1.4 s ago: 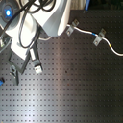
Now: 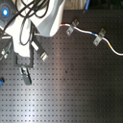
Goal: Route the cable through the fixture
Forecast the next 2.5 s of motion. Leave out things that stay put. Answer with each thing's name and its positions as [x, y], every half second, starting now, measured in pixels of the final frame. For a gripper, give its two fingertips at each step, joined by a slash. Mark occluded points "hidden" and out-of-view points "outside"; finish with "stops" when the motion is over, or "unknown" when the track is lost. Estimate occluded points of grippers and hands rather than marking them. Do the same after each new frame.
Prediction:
white cable with colored bands: [64, 25] [63, 25] [63, 25] [62, 25] [61, 25] [61, 25]
robot's right gripper: [33, 35]/[33, 34] [32, 34]/[33, 33] [31, 33]/[31, 32] [30, 34]/[30, 33] [28, 34]/[28, 32] [29, 35]/[29, 34]

